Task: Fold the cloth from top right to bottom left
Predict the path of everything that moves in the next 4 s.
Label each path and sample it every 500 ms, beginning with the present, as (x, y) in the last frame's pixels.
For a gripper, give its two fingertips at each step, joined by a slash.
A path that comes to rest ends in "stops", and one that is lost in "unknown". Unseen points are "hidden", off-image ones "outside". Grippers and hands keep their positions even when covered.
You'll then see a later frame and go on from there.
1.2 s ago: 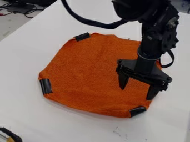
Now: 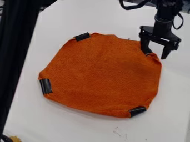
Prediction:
orange cloth with black tape: (103, 74) (106, 72) (110, 70) (111, 70) (112, 71) (106, 74) (100, 77) stops
black robot gripper: (143, 51)/(162, 59) (144, 48)/(161, 54) (144, 46)/(159, 50) (150, 45)/(158, 47) (149, 41)/(153, 42) (123, 46)/(128, 47) (102, 53)/(110, 55) (99, 48)/(113, 52) (96, 42)/(117, 49)

